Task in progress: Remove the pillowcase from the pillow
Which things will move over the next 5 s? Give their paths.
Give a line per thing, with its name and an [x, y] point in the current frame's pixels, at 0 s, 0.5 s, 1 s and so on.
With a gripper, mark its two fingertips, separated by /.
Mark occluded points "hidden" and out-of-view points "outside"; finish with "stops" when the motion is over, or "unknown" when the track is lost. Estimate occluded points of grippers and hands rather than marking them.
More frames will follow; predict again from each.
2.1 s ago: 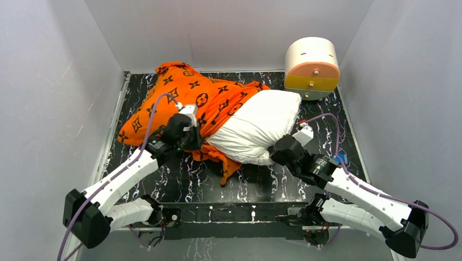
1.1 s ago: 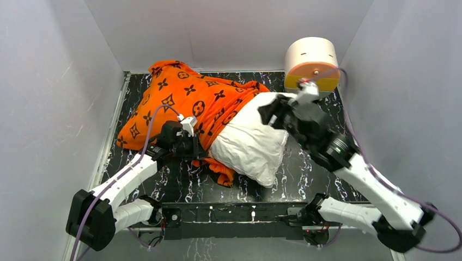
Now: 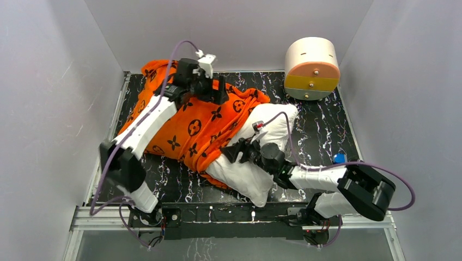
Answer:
orange patterned pillowcase: [189, 123] [188, 124] [180, 131] [178, 136] [178, 136] [176, 138] [179, 141] stops
white pillow: [214, 133] [214, 135] [209, 142] [205, 147] [205, 147] [206, 149] [212, 149] [214, 149] [219, 149] stops
robot's left gripper: [211, 93]/[229, 98] [220, 106]/[220, 106] [211, 111]/[212, 111] [205, 113]/[217, 115] [229, 95]/[242, 101] [229, 113]/[229, 113] [197, 102]/[209, 102] [217, 97]/[231, 101] [213, 106]/[213, 106] [195, 96]/[210, 96] [223, 118]/[225, 119]
robot's right gripper: [221, 151]/[233, 147] [230, 145]/[245, 144] [267, 116]/[288, 122] [263, 128]/[263, 128] [261, 127]/[261, 127] [269, 127]/[269, 127] [276, 117]/[276, 117] [278, 119]/[278, 119] [281, 117]/[281, 117] [283, 113]/[284, 113] [277, 113]/[292, 118]

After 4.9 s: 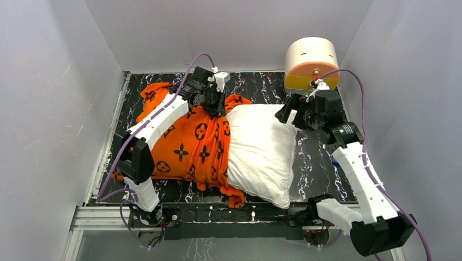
orange patterned pillowcase: [182, 143] [182, 143] [181, 142] [180, 141] [180, 141] [180, 141] [181, 140] [184, 139] [183, 138] [178, 133] [177, 132]
white pillow: [220, 146] [220, 146] [218, 140] [216, 138] [216, 138] [216, 136] [217, 134] [222, 133] [226, 133] [221, 137] [220, 139]
robot's left gripper: [224, 115]/[225, 115] [224, 115]/[225, 115] [181, 104]/[195, 101] [184, 113]/[201, 114] [178, 142]/[194, 141] [193, 160]/[204, 158] [218, 172]/[234, 176] [241, 170]/[245, 171] [222, 169]/[222, 169] [207, 173]/[209, 173] [215, 176]/[216, 176]
robot's right gripper: [276, 114]/[295, 119] [273, 143]/[277, 146] [273, 123]/[274, 124] [284, 114]/[301, 123] [278, 157]/[291, 166] [278, 152]/[279, 152] [284, 146]/[285, 147] [290, 149]/[290, 149] [310, 144]/[311, 144] [292, 137]/[307, 144] [270, 169]/[276, 175]

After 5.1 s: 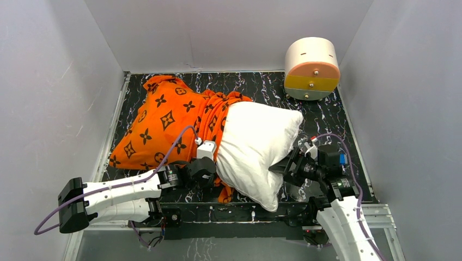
orange patterned pillowcase: [178, 133] [182, 133] [203, 135] [204, 136] [204, 136] [203, 132] [201, 126] [200, 129] [199, 131] [199, 131] [201, 126]
white pillow: [220, 139] [225, 133] [241, 134] [244, 137] [244, 137] [241, 131] [237, 125] stops
robot's left gripper: [215, 175]/[216, 176] [209, 171]/[210, 171] [195, 171]/[208, 172] [229, 179]/[245, 188] [243, 181]/[256, 188] [240, 177]/[254, 180] [245, 166]/[257, 166] [227, 161]/[228, 161] [207, 164]/[208, 164] [207, 154]/[228, 157] [204, 146]/[206, 146]
robot's right gripper: [269, 168]/[278, 176] [291, 147]/[291, 147] [304, 140]/[309, 144] [296, 149]/[312, 158] [285, 170]/[298, 181] [281, 153]/[282, 154] [280, 151]/[280, 151] [285, 145]/[285, 145] [286, 148]/[286, 148] stops

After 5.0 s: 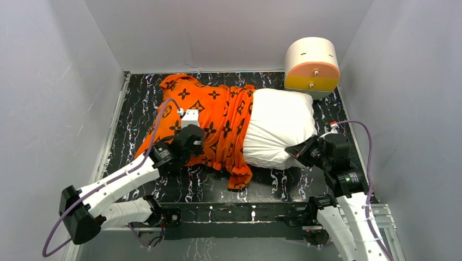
orange patterned pillowcase: [201, 126] [203, 127] [202, 128] [200, 127] [198, 125] [198, 125] [197, 125] [197, 125] [198, 124] [192, 126] [192, 131]
robot's left gripper: [198, 142]/[198, 142] [163, 139]/[163, 139] [198, 136]/[213, 135] [210, 147]/[224, 148] [199, 142]/[199, 142] [188, 148]/[207, 145] [203, 162]/[218, 160] [223, 171]/[238, 170] [225, 159]/[226, 159] [198, 162]/[199, 162] [205, 169]/[212, 169]

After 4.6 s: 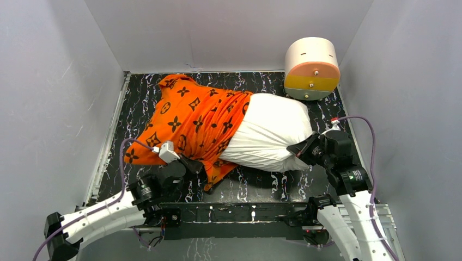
orange patterned pillowcase: [191, 126] [193, 132] [191, 134] [191, 134] [191, 136] [191, 139] [193, 143] [196, 150] [196, 151] [195, 152] [191, 153]
white pillow: [233, 127] [235, 130] [235, 133] [235, 133] [236, 136] [236, 139] [238, 141] [240, 145] [239, 148] [238, 151] [236, 152]
robot's left gripper: [200, 161]/[200, 161] [205, 169]/[210, 169] [203, 161]/[220, 166] [202, 152]/[219, 159] [208, 120]/[231, 128] [214, 91]/[232, 95] [225, 110]/[225, 110] [223, 110]/[223, 111] [213, 109]/[213, 109] [179, 109]/[190, 108] [218, 89]/[232, 96]
robot's right gripper: [290, 148]/[290, 148] [292, 146]/[295, 149] [293, 123]/[304, 128] [275, 122]/[286, 127] [278, 139]/[287, 141] [276, 143]/[282, 144] [276, 127]/[290, 131] [256, 108]/[272, 111] [280, 118]/[280, 118] [276, 117]/[276, 117] [274, 118]/[274, 118]

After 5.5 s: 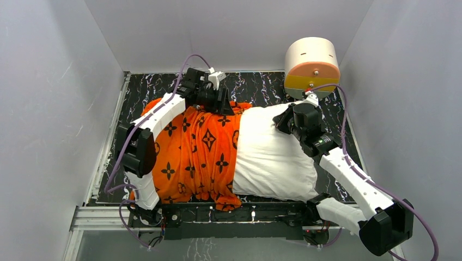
orange patterned pillowcase: [191, 154] [188, 155] [181, 156] [169, 151] [171, 151] [180, 152] [192, 149] [193, 149] [193, 143] [192, 136] [189, 136]
white pillow: [236, 152] [236, 153] [228, 147] [207, 133] [208, 134] [217, 133] [231, 134] [234, 134] [235, 131] stops
robot's left gripper: [225, 113]/[234, 115] [216, 111]/[216, 111] [175, 109]/[175, 109] [184, 105]/[185, 105] [186, 109]/[186, 109] [174, 107]/[175, 107] [189, 91]/[204, 91] [174, 108]/[193, 110] [191, 119]/[201, 118] [185, 95]/[203, 94] [187, 131]/[202, 134]
robot's right gripper: [275, 118]/[275, 118] [279, 119]/[279, 119] [292, 123]/[292, 123] [268, 122]/[286, 127] [262, 129]/[262, 129] [287, 129]/[287, 129] [298, 129]/[305, 134] [270, 121]/[281, 124] [268, 130]/[270, 130] [265, 132]/[274, 133] [267, 131]/[282, 133]

